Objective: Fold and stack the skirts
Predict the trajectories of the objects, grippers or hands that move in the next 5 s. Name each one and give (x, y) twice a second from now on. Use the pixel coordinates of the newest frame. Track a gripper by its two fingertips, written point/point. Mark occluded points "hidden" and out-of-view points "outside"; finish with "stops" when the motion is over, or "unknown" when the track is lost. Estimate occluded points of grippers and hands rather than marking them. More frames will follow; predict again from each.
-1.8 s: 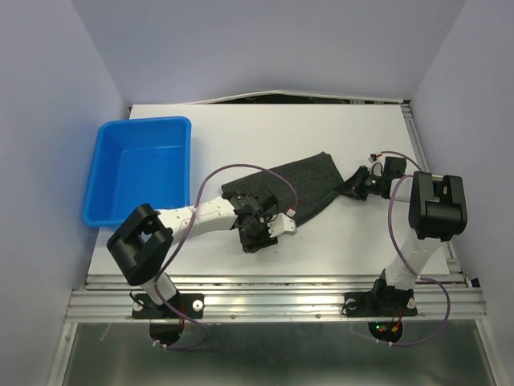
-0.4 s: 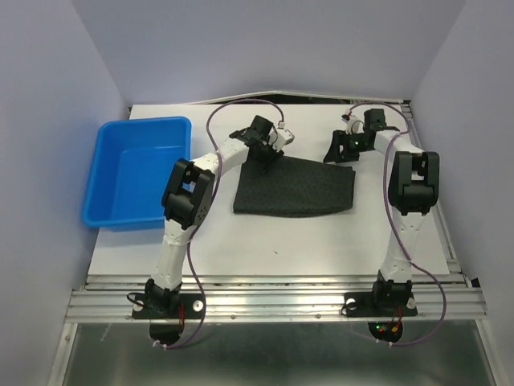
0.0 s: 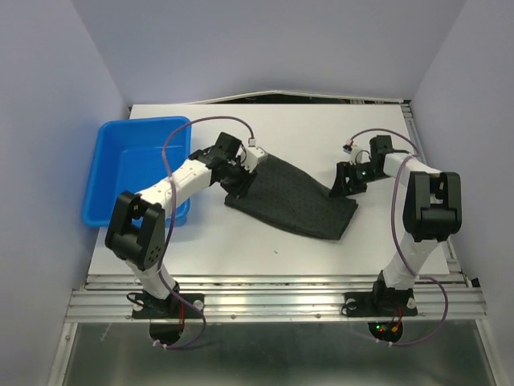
dark dotted skirt: (289, 198) (296, 204) (300, 194) (297, 193) (294, 191) (293, 191) (293, 191) (294, 190) (295, 189) (297, 206) (297, 216)
robot's left gripper: (241, 192)/(246, 197) (242, 210)/(247, 214) (253, 174)/(259, 178) (255, 183)/(263, 195) (277, 230)/(278, 253) (299, 238)/(299, 256) (304, 236)/(304, 245) (302, 239)/(302, 240) (303, 239)/(303, 240) (299, 251)/(299, 252) (300, 266)/(300, 267)
robot's right gripper: (329, 196)/(340, 196) (326, 221)/(335, 222) (319, 221)/(328, 224) (323, 195)/(330, 196) (297, 228)/(300, 234) (295, 225)/(299, 231) (294, 225)/(298, 231) (295, 226)/(299, 231) (295, 225)/(299, 231) (291, 204)/(301, 206) (289, 177)/(301, 176)

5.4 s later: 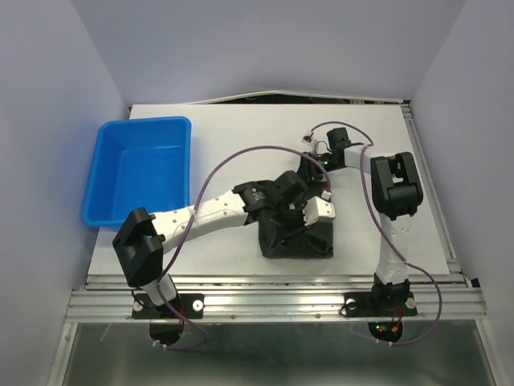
dark dotted skirt: (296, 221) (295, 227) (294, 229) (293, 228) (292, 228) (293, 226) (293, 223) (293, 216) (292, 214) stops
robot's left gripper: (301, 239)/(301, 240) (299, 214)/(299, 215) (292, 207)/(292, 207) (289, 206)/(289, 207) (287, 210)/(287, 211) (286, 205)/(287, 210) (286, 198)/(290, 204) (286, 195)/(287, 197) (255, 172)/(264, 178) (262, 193)/(269, 197) (266, 201)/(271, 202)
robot's right gripper: (291, 187)/(296, 187) (288, 205)/(292, 205) (288, 206)/(291, 206) (287, 206)/(291, 206) (289, 180)/(300, 181) (337, 162)/(348, 166) (318, 220)/(327, 218) (325, 229)/(325, 229) (318, 231)/(319, 231) stops

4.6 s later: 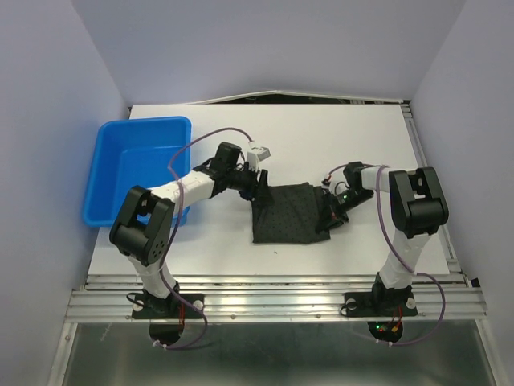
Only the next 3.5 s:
dark dotted skirt: (290, 213) (290, 210) (295, 208) (302, 208) (316, 201) (358, 184) (389, 182) (389, 182)
robot's left gripper: (268, 198)/(274, 202) (266, 201)/(271, 202) (255, 177)/(267, 183) (231, 152)/(252, 166) (215, 168)/(237, 181) (216, 175)/(237, 186) (220, 174)/(241, 185) (222, 153)/(243, 163)
robot's right gripper: (316, 231)/(317, 232) (319, 230)/(320, 230) (325, 193)/(344, 195) (303, 204)/(322, 193) (300, 209)/(322, 199) (357, 193)/(381, 190) (380, 191)/(403, 188) (369, 161)/(393, 159)

